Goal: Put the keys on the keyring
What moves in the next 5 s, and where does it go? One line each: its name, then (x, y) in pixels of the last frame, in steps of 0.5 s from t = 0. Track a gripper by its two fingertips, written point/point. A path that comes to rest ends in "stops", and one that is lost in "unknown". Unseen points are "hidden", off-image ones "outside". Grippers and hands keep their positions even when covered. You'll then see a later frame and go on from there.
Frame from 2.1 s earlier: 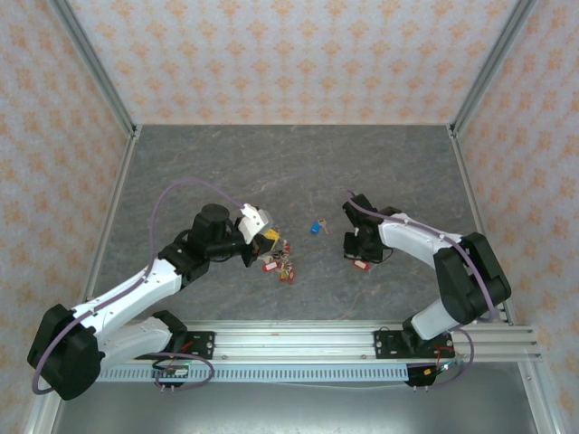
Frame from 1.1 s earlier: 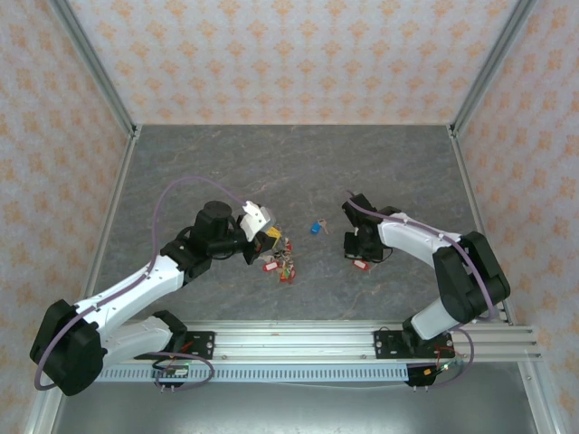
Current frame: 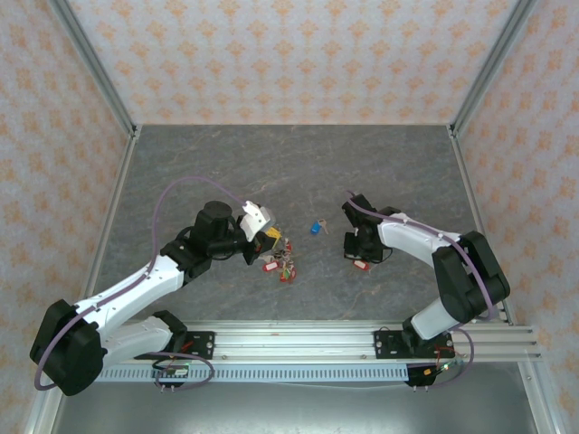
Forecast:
large keyring with tagged keys: (278, 254) (278, 254) (278, 254) (279, 255) (284, 261) (289, 267) stops
key with red tag: (361, 264) (361, 264) (357, 261) (340, 250) (329, 254) (317, 257) (311, 254) (305, 255) (303, 257) (303, 255) (303, 251)
robot's left gripper: (280, 235)/(280, 235) (279, 236)/(279, 236) (279, 236)/(279, 236) (281, 240)/(281, 240) (293, 251)/(293, 251) (294, 253)/(294, 253) (294, 253)/(294, 253) (295, 252)/(295, 252) stops
robot's right gripper: (355, 256)/(357, 257) (354, 255)/(356, 256) (354, 256)/(356, 256) (346, 235)/(346, 235) (327, 238)/(327, 238) (315, 248)/(315, 248) (306, 248)/(306, 248) (300, 251)/(300, 251) (296, 246)/(296, 246) (299, 241)/(299, 241) (302, 240)/(302, 240)

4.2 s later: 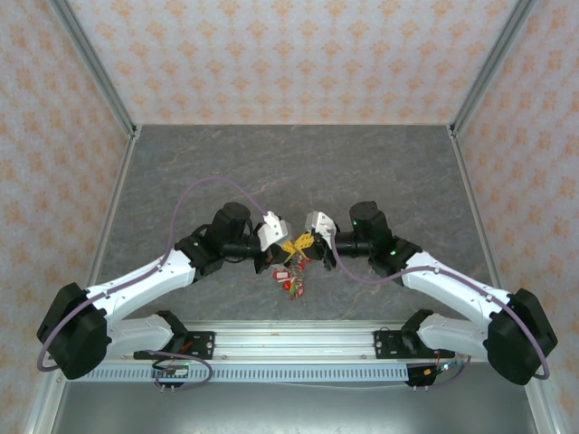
robot's right gripper: (296, 245)/(296, 245) (301, 240)/(301, 240) (302, 241)/(303, 239) (307, 252)/(308, 248) (303, 257)/(304, 253) stops

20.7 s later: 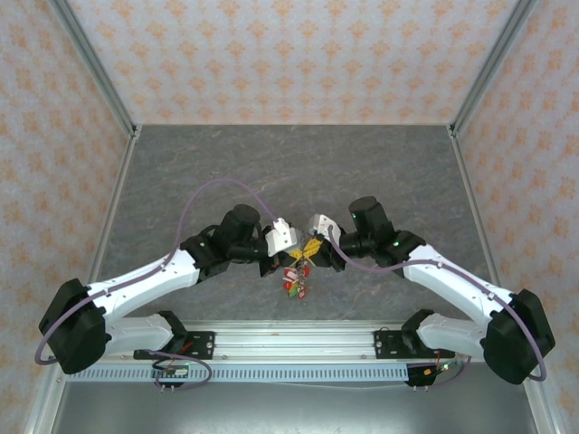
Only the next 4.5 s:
large keyring with tagged keys: (297, 267) (296, 266) (298, 263) (298, 265) (298, 266) (297, 266) (293, 265) (293, 265) (287, 265) (286, 273)
key with red tag: (306, 265) (306, 263) (307, 261) (307, 264) (308, 264) (306, 265) (303, 266) (299, 266) (287, 263) (268, 266)
robot's left gripper: (301, 255)/(301, 255) (300, 252)/(300, 253) (298, 247)/(300, 255) (298, 248)/(299, 257) (301, 250)/(301, 255) (301, 253)/(301, 253) (302, 253)/(302, 253) (295, 253)/(295, 253) (279, 246)/(279, 246) (291, 258)/(291, 258)
robot's right gripper: (305, 255)/(306, 251) (304, 252)/(304, 252) (303, 250)/(303, 250) (304, 253)/(304, 253) (304, 252)/(304, 252) (305, 253)/(306, 250) (306, 254)/(307, 249) (310, 245)/(312, 240) (313, 238)/(317, 231) (322, 232)/(327, 226)

